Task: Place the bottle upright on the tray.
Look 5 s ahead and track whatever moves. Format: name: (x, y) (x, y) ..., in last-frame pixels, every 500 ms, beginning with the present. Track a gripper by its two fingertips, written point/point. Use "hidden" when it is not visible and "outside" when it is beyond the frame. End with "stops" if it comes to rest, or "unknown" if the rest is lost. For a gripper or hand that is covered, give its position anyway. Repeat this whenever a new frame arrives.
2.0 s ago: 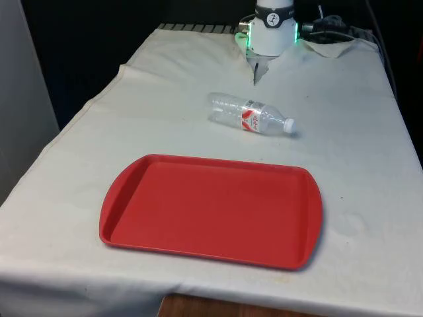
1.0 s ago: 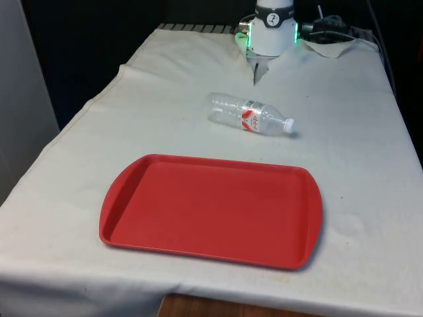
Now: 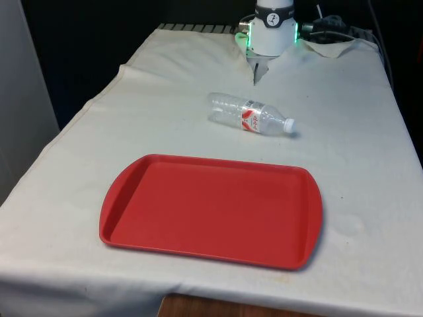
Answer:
black two-finger gripper: outside outside outside outside (272, 5)/(306, 1) (274, 13)/(307, 8) (272, 23)/(305, 17) (268, 33)/(301, 25) (264, 46)/(295, 34) (260, 59)/(288, 45) (256, 70)/(282, 55)

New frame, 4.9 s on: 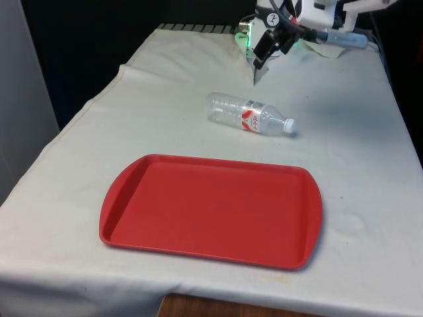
black two-finger gripper: (257, 68)/(284, 54) (253, 79)/(278, 63) (254, 85)/(277, 69) (250, 88)/(271, 71) (247, 89)/(267, 73) (248, 100)/(266, 82) (249, 111)/(265, 92) (248, 118)/(263, 98) (248, 120)/(263, 99) (247, 120)/(261, 101) (248, 119)/(257, 106)

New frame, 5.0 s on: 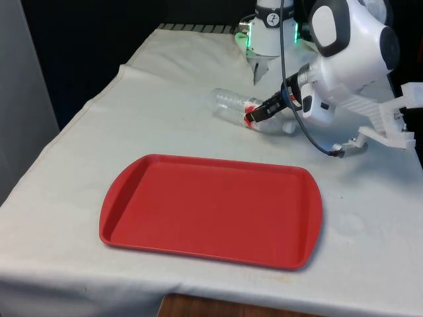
clear plastic bottle with red label: (251, 112) (252, 108) (251, 93) (250, 77) (249, 61) (247, 54) (246, 49) (244, 44) (241, 44) (239, 47) (241, 49)
black two-finger gripper: (248, 119)/(257, 106) (251, 114)/(256, 104) (249, 98)/(256, 90) (248, 82)/(255, 74) (247, 66)/(254, 57) (246, 59)/(253, 50) (245, 54)/(252, 46) (244, 49)/(252, 41) (240, 49)/(251, 41) (238, 52)/(251, 43) (240, 53)/(254, 45)

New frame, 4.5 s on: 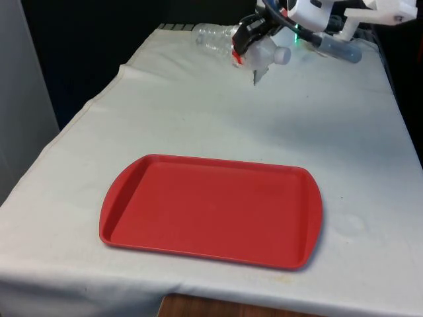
clear plastic bottle with red label: (239, 47) (241, 49) (243, 51) (246, 54) (247, 57) (249, 61) (250, 64) (250, 69) (251, 73) (251, 77) (252, 81)
black two-finger gripper: (238, 52)/(251, 43) (240, 53)/(254, 45) (242, 55)/(258, 46) (245, 57)/(261, 48) (245, 61)/(262, 52) (246, 64)/(264, 55) (247, 68)/(265, 59) (246, 72)/(266, 64) (245, 76)/(266, 69) (245, 79)/(266, 74) (244, 84)/(267, 79)

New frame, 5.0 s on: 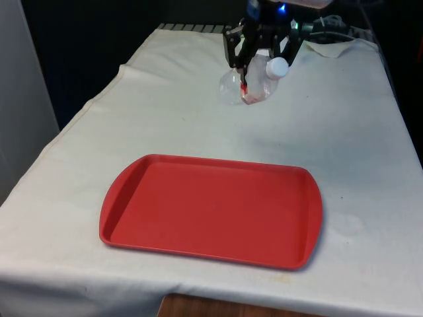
clear plastic bottle with red label: (252, 81) (252, 86) (253, 91) (253, 96) (254, 100) (255, 103) (256, 107) (257, 111) (258, 114) (258, 117) (255, 120)
black two-finger gripper: (244, 84)/(267, 79) (243, 88)/(267, 85) (243, 92)/(267, 91) (242, 96)/(268, 96) (242, 99)/(268, 100) (242, 102)/(269, 105) (242, 105)/(269, 110) (243, 108)/(269, 115) (244, 109)/(268, 118) (244, 111)/(267, 121) (242, 113)/(262, 123)

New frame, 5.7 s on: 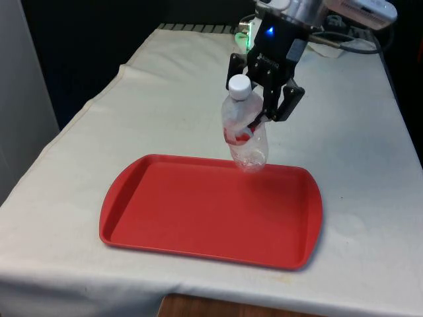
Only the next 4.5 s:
clear plastic bottle with red label: (245, 125) (236, 128) (228, 132) (220, 135) (212, 137) (211, 138) (215, 139) (215, 143) (214, 152) (214, 160)
black two-finger gripper: (233, 116)/(250, 127) (226, 116)/(240, 129) (220, 118)/(232, 131) (215, 120)/(223, 135) (209, 120)/(215, 135) (211, 120)/(213, 136) (217, 121)/(218, 137) (216, 125)/(217, 141) (214, 133)/(216, 148) (213, 140)/(214, 156)

